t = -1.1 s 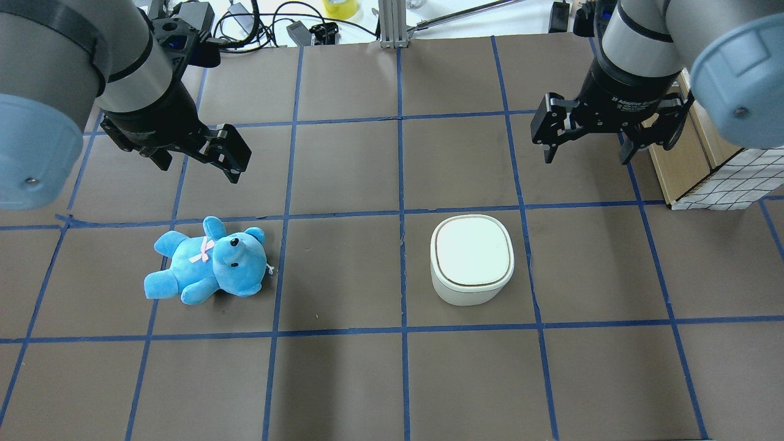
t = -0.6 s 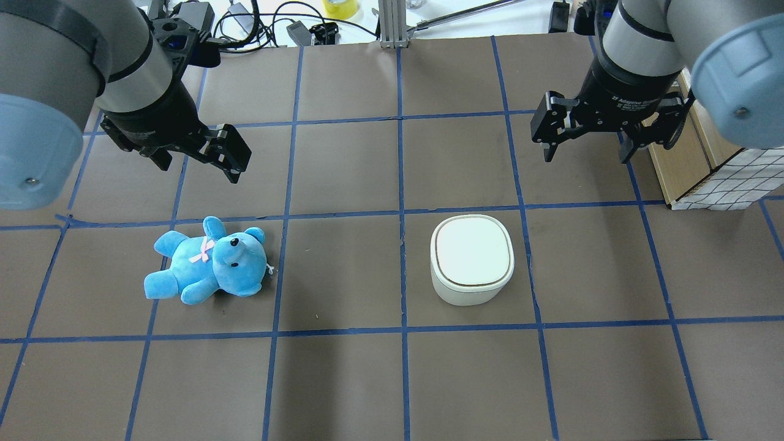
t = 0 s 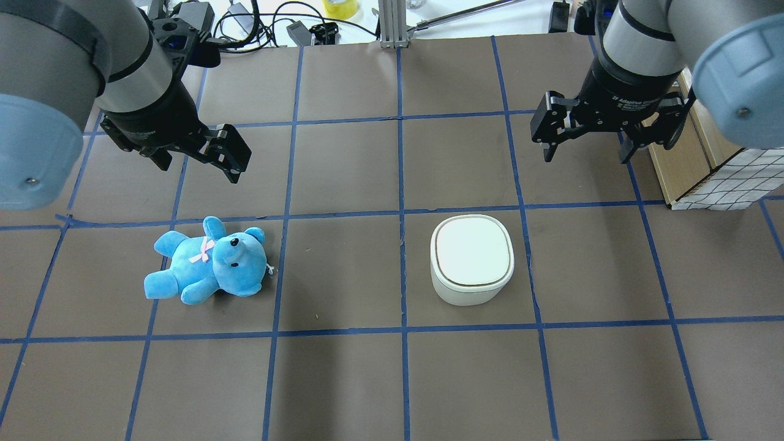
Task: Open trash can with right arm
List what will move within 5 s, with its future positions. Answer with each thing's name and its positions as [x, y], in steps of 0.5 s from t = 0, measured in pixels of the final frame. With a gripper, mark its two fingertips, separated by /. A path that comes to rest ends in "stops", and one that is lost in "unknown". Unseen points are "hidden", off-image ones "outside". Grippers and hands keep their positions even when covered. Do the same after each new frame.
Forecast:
robot's right gripper: [550, 157]/[620, 159] [550, 157]/[620, 159] [550, 159]/[620, 161] [546, 162]/[616, 164] [543, 172]/[607, 174] [541, 188]/[586, 190] [545, 209]/[546, 209] [528, 228]/[528, 228] [515, 232]/[515, 232] [511, 237]/[511, 237] [508, 243]/[508, 243]

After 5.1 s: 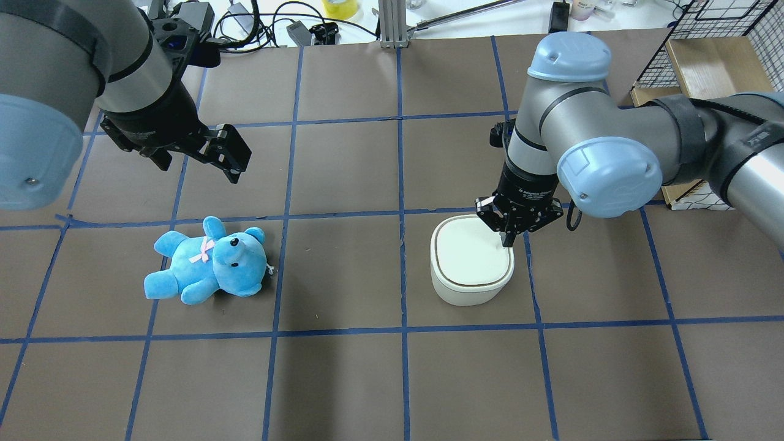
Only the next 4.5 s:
robot's right gripper: [508, 243]/[508, 243] [505, 245]/[505, 245] [504, 248]/[505, 248] [505, 245]/[505, 245] [508, 219]/[509, 219] [513, 162]/[551, 162] [532, 140]/[596, 138] [551, 140]/[619, 139] [547, 145]/[615, 145] [546, 147]/[615, 147]

